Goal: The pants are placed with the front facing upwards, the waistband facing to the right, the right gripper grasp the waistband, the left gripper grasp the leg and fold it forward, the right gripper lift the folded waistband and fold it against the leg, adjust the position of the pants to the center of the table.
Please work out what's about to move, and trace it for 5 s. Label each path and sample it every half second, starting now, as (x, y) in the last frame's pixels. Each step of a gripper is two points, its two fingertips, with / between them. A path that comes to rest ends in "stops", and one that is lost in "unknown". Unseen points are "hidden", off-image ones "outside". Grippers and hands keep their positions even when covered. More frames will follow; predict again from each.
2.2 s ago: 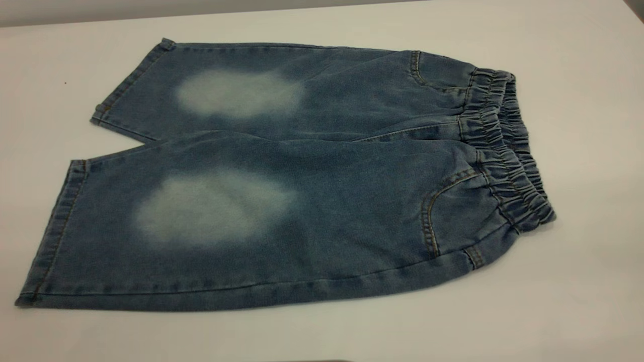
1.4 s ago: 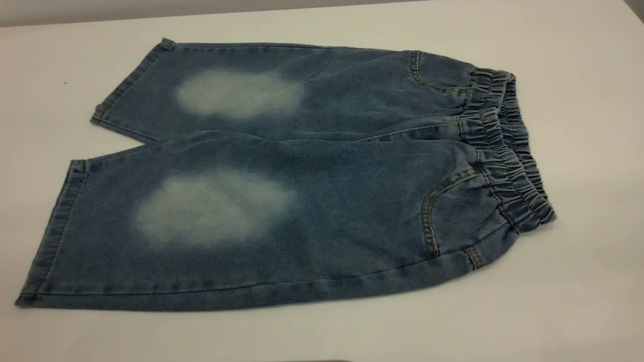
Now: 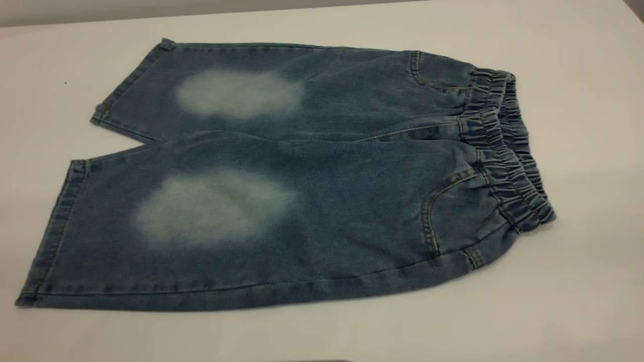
robot's left gripper: outside outside outside (30, 113)/(69, 110) (77, 105)/(113, 111) (77, 100)/(113, 106) (76, 98)/(113, 104) (67, 100)/(103, 113) (72, 184)/(103, 205) (31, 231)/(55, 260) (40, 250)/(63, 282)
robot's right gripper: outside outside (607, 100)/outside (508, 181)/(551, 207) (532, 199)/(564, 233) (513, 182)/(539, 217) (502, 182)/(522, 215) (509, 182)/(523, 205) (519, 203)/(520, 205) stops

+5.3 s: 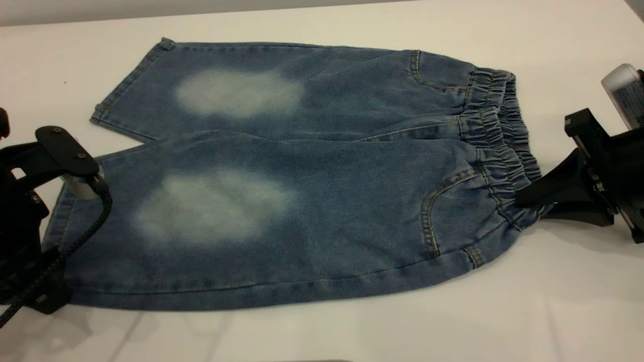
blue denim pants: (284, 177) (285, 169) (305, 165) (318, 146) (336, 130) (352, 115) (358, 106) (357, 104) (354, 103) (347, 102) (340, 101)
robot's left gripper: (51, 256)/(69, 280) (58, 244)/(60, 247) (12, 157)/(15, 160) (12, 49)/(16, 51) (107, 18)/(110, 20) (163, 20)/(166, 21) (182, 12)/(199, 15) (178, 19)/(197, 19) (201, 6)/(228, 7) (248, 11)/(276, 15) (283, 22)/(310, 29)
robot's right gripper: (519, 201)/(521, 204) (505, 181)/(507, 185) (534, 202)/(534, 206) (540, 212)/(541, 216) (538, 126)/(538, 130) (553, 94)/(553, 97) (565, 71)/(567, 83) (559, 25)/(564, 62) (530, 111)/(557, 152) (549, 100)/(576, 135) (526, 87)/(545, 111)

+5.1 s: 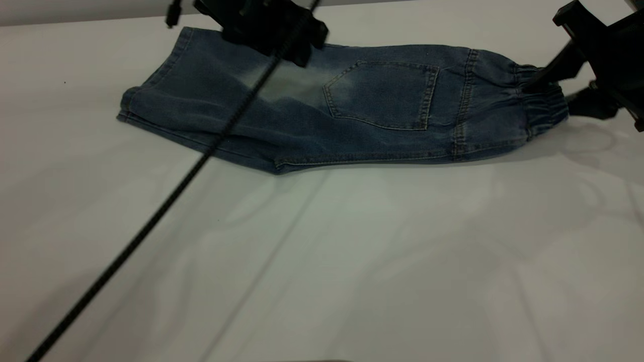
blue denim pants: (339, 101) (322, 100) (324, 99) (317, 98) (320, 101) (323, 104) (314, 108) (288, 112) stops
robot's left gripper: (293, 29)/(320, 36) (338, 99)/(362, 109) (394, 91)/(421, 103) (286, 64)/(310, 75) (338, 97)/(361, 111) outside outside outside outside outside (260, 89)/(284, 101)
robot's right gripper: (529, 91)/(542, 106) (506, 36)/(508, 39) outside outside outside outside outside (181, 7)/(200, 10) outside outside outside/(485, 5)

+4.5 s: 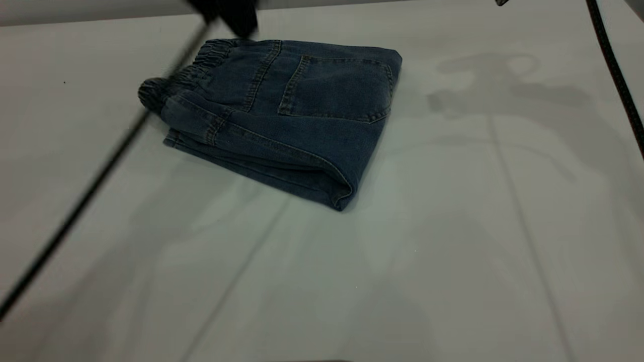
blue denim pants: (285, 114) (285, 114) (282, 116) (274, 129) (269, 138) stops
robot's left gripper: outside/(261, 6) (260, 90)/(284, 102) (251, 115)/(280, 118) (244, 135)/(272, 126) (254, 154)/(281, 140) outside outside outside outside outside outside
robot's right gripper: outside outside/(485, 6) outside/(485, 9) (448, 1)/(486, 10) outside/(486, 8) outside outside stops

